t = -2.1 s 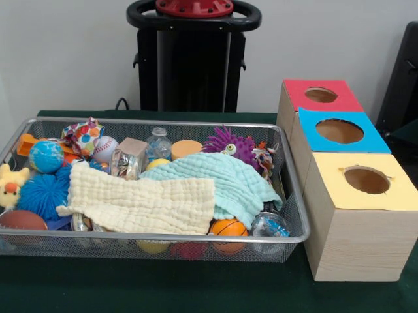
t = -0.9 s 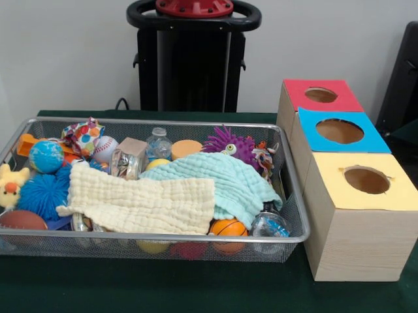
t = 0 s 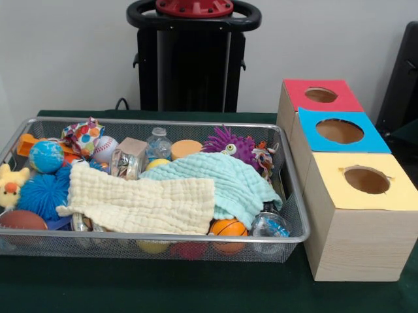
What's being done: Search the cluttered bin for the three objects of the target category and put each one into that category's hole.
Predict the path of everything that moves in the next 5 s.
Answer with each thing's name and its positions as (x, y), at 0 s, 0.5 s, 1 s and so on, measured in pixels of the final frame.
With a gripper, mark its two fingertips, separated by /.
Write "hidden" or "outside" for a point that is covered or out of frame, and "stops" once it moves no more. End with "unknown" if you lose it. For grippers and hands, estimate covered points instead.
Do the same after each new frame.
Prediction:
gripper: outside outside outside outside outside outside outside (11, 245)/outside (40, 245)/(5, 254) (37, 207)/(3, 214) (1, 171)/outside

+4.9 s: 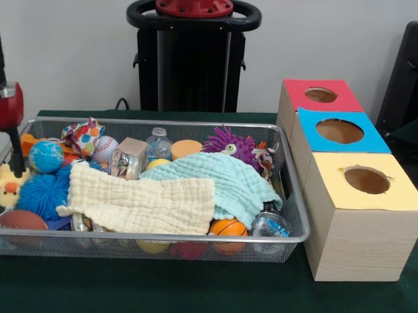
gripper: (14, 177)/outside outside (3, 174)/outside (33, 172)/(2, 176) (47, 173)/(17, 178) (60, 170)/(31, 175) (65, 160)/(39, 165) (53, 154)/(29, 158) (50, 153)/(26, 157) (55, 158)/(31, 162) (59, 164)/(37, 168)

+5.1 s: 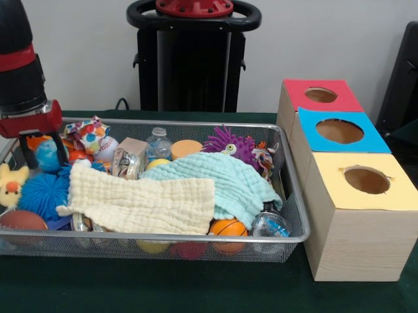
blue globe ball: (52, 156) (51, 149) (51, 149) (54, 148) (63, 143) (37, 149) (50, 152) stops
orange plastic toy: (50, 143) (54, 132) stops
gripper: (59, 164)/(36, 168) (53, 161)/(42, 163) (53, 161)/(42, 163) (55, 159)/(44, 161) (63, 152)/(52, 154) (60, 144)/(60, 144) (61, 124)/(61, 124) (71, 118)/(59, 120) (80, 119)/(52, 123) (75, 129)/(47, 134) (55, 132)/(25, 137)

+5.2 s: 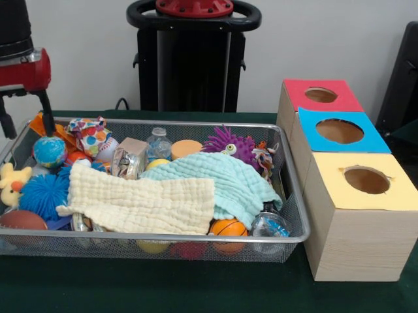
gripper: (45, 133)/(15, 137) (31, 139)/(0, 142) (39, 140)/(10, 140) (29, 136)/(3, 131) (20, 136)/outside (39, 142)/(17, 132) (55, 162)/(36, 151) (30, 172)/(15, 158) outside outside outside

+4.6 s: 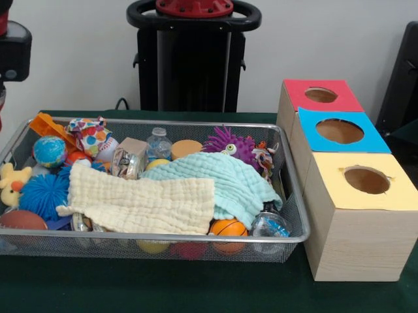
gripper: outside outside outside outside outside outside outside outside (21, 169)/(18, 147) (39, 171)/(37, 149) (5, 158)/(6, 136)

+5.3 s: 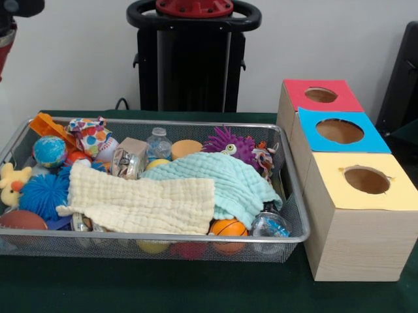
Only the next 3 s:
gripper: outside outside/(1, 110) (17, 134)/(20, 112) (21, 134)/(25, 112) (22, 137)/(26, 115) (14, 144)/(18, 122) (5, 154)/(10, 132)

